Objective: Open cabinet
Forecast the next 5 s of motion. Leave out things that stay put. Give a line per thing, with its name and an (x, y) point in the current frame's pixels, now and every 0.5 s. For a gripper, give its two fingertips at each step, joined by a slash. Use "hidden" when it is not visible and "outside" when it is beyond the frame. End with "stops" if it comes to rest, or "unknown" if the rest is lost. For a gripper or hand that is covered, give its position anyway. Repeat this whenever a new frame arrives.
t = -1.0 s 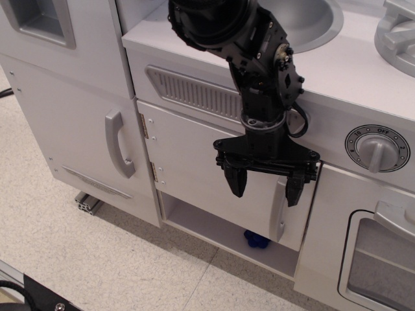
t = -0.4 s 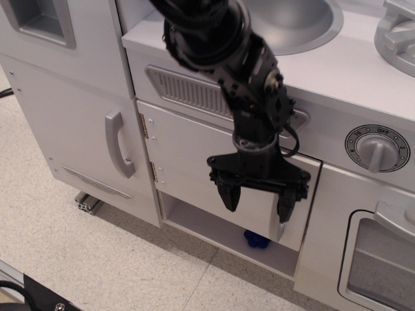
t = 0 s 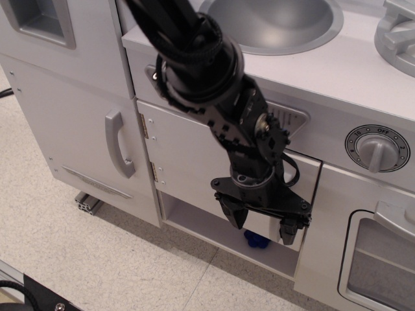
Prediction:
white cabinet door: (227, 174) (227, 174) (227, 174) (224, 179) (211, 196) (216, 192) (216, 192) (214, 194) (211, 197) (160, 217) (98, 211)
black robot gripper: (239, 228)/(287, 244) (253, 215)/(300, 230) (267, 209)/(302, 220) (260, 220)/(277, 226) (227, 250)/(244, 257) (236, 207)/(273, 216) (261, 163)/(313, 172) (255, 174)/(301, 192) (244, 182)/(285, 204) (183, 194)/(222, 215) (144, 193)/(183, 212)

